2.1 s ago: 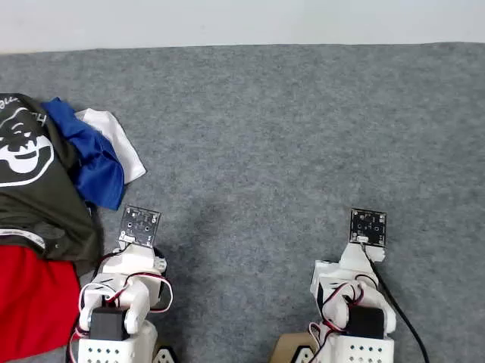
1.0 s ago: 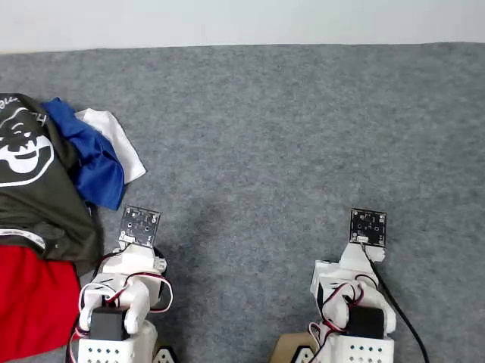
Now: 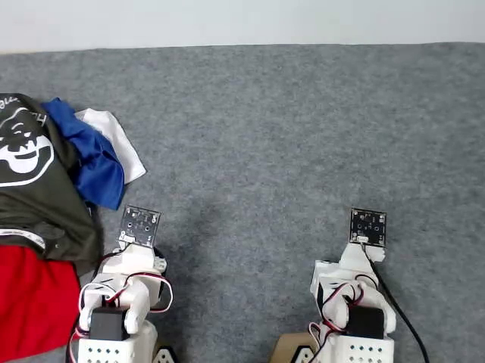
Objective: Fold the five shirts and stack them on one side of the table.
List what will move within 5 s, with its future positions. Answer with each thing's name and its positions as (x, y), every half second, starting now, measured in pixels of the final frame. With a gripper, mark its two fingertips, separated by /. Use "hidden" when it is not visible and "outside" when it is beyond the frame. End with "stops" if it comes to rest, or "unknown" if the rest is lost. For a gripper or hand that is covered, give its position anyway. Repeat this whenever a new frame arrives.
left gripper: (144, 250)/(150, 251) (144, 250)/(150, 251) (144, 250)/(150, 251) (144, 250)/(150, 251) (144, 247)/(150, 248) (144, 242)/(151, 243) (139, 231)/(146, 233) (112, 205)/(121, 205) (76, 202)/(89, 203) (58, 214)/(80, 226) (62, 223)/(89, 239)

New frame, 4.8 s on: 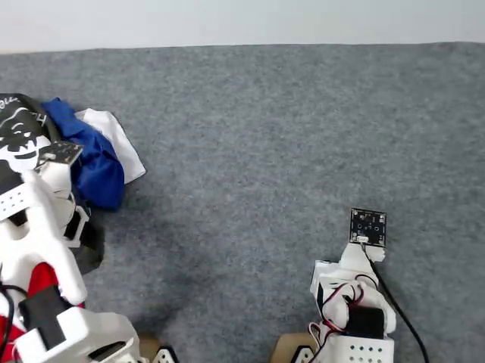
dark green printed T-shirt: (36, 181) (36, 181) (39, 181) (52, 179) (115, 183) (162, 205) (156, 210) (146, 212) (139, 214) stops
left gripper: (58, 218)/(86, 236) (70, 231)/(92, 244) (81, 223)/(94, 229) (118, 203)/(125, 206) (205, 175)/(211, 180) (229, 187)/(236, 193) (150, 181)/(158, 185) (95, 207)/(103, 210) (61, 237)/(69, 239) (64, 245)/(72, 247) (75, 243)/(83, 244)
right gripper: (343, 265)/(350, 265) (343, 265)/(350, 265) (343, 265)/(350, 265) (343, 265)/(350, 265) (343, 265)/(350, 265) (343, 265)/(350, 265) (343, 265)/(350, 265) (343, 265)/(350, 265) (341, 260)/(348, 260) (330, 237)/(339, 237) (298, 216)/(312, 209)

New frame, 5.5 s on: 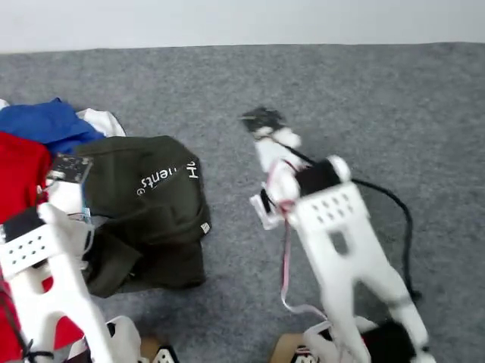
dark green printed T-shirt: (141, 215) (141, 215) (141, 215) (150, 207) (158, 200) (175, 184) (209, 130) (210, 147) (219, 171) (232, 191) (245, 212)
left gripper: (86, 240)/(94, 242) (89, 240)/(97, 242) (89, 240)/(97, 242) (86, 226)/(93, 228) (82, 212)/(89, 214) (89, 185)/(96, 188) (108, 113)/(116, 116) (79, 91)/(89, 94) (94, 104)/(105, 107) (123, 123)/(133, 125) (152, 141)/(161, 143)
right gripper: (265, 195)/(285, 181) (199, 175)/(218, 160) (174, 160)/(191, 150) (198, 147)/(212, 139) (222, 134)/(232, 129) (256, 112)/(264, 109) (311, 66)/(320, 64) (329, 113)/(338, 110) (333, 137)/(342, 134) (336, 150)/(344, 147) (339, 162)/(347, 159)

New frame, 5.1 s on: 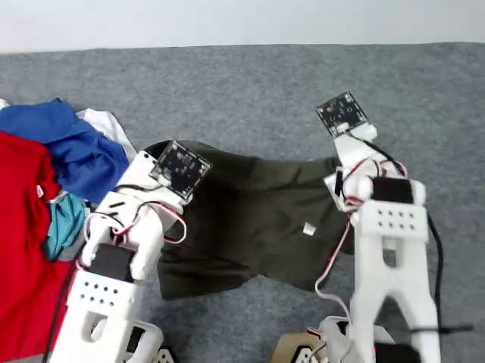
dark green printed T-shirt: (247, 216) (247, 200) (250, 200) (251, 200) (252, 200) (252, 200) (252, 199) (253, 197) (253, 196) (251, 187) (250, 148)
left gripper: (158, 145)/(167, 147) (153, 132)/(161, 134) (165, 142)/(173, 146) (168, 146)/(175, 150) (168, 147)/(176, 150) (168, 147)/(176, 150) (168, 147)/(176, 150) (168, 147)/(176, 150) (168, 147)/(176, 150) (160, 113)/(169, 116) (126, 67)/(136, 70)
right gripper: (339, 165)/(347, 162) (332, 139)/(339, 136) (317, 126)/(324, 123) (314, 146)/(332, 131) (318, 175)/(340, 154) (333, 175)/(351, 158) (343, 161)/(353, 152) (346, 140)/(354, 135) (342, 133)/(349, 129) (347, 111)/(354, 107) (400, 98)/(408, 93)

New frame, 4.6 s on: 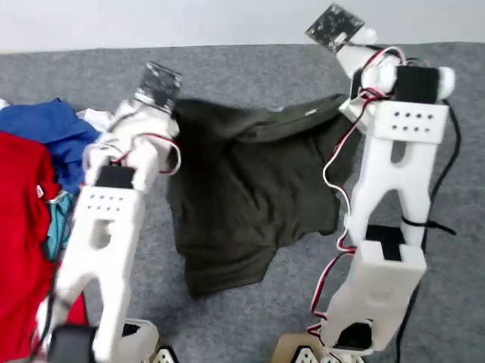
dark green printed T-shirt: (250, 185) (250, 139) (254, 130) (257, 163) (259, 198) (258, 215) (253, 213) (252, 203) (258, 190) (264, 178) (264, 176)
left gripper: (158, 104)/(167, 107) (118, 57)/(129, 61) (90, 51)/(102, 54) (61, 87)/(75, 91) (43, 127)/(58, 131) (68, 147)/(82, 151) (117, 135)/(127, 138) (144, 112)/(153, 115) (160, 92)/(169, 96) (176, 73)/(184, 76) (177, 71)/(186, 75)
right gripper: (349, 106)/(355, 101) (413, 96)/(421, 91) (437, 85)/(446, 81) (452, 103)/(462, 99) (458, 129)/(470, 126) (430, 159)/(441, 156) (405, 162)/(414, 159) (390, 146)/(398, 142) (390, 123)/(398, 120) (390, 101)/(398, 97) (388, 103)/(396, 100)

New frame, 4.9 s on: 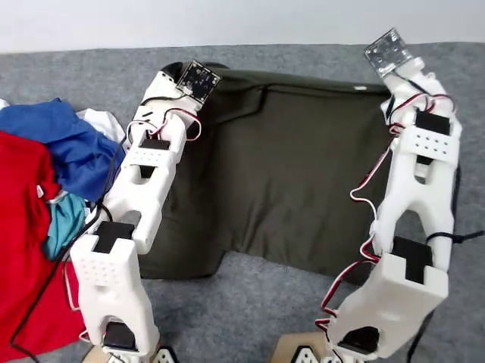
dark green printed T-shirt: (265, 172) (261, 192) (259, 200) (259, 203) (259, 201) (257, 198) stops
left gripper: (179, 64)/(187, 68) (169, 105)/(176, 111) (162, 128)/(167, 136) (164, 140)/(170, 147) (172, 143)/(178, 153) (168, 130)/(175, 147) (160, 134)/(170, 163) (170, 151)/(181, 183) (175, 156)/(185, 181) (177, 154)/(182, 162) (177, 142)/(182, 149)
right gripper: (390, 96)/(398, 92) (377, 137)/(384, 133) (372, 148)/(379, 144) (373, 147)/(380, 142) (373, 147)/(379, 143) (372, 149)/(378, 144) (370, 153)/(377, 149) (368, 158)/(375, 154) stops

